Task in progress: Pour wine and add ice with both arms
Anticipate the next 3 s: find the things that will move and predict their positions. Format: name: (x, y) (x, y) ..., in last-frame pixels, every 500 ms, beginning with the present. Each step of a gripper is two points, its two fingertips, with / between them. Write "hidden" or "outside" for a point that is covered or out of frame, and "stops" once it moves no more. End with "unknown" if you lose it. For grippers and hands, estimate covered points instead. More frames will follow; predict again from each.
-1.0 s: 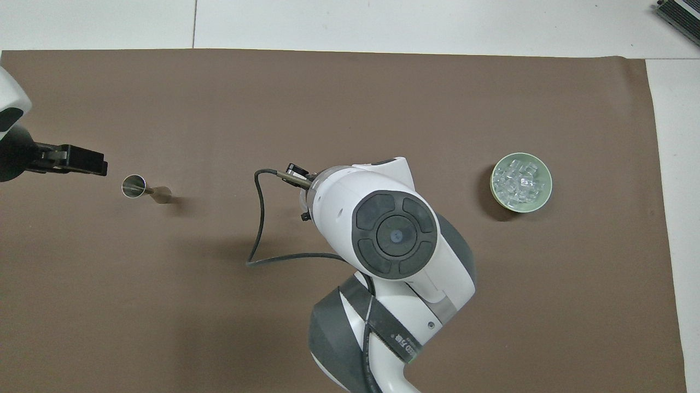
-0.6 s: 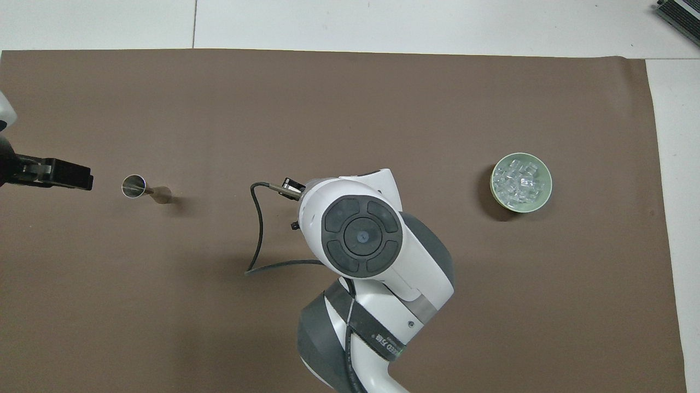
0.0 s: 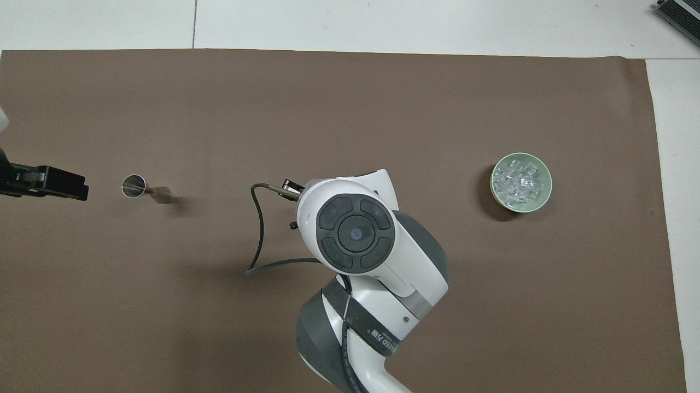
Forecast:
robot's right gripper: (322, 203)/(311, 197) (325, 203)/(310, 196) (338, 192)/(322, 184) (441, 191)/(399, 177) (524, 174)/(464, 159) (569, 177)/(508, 159) (622, 186)/(560, 173)

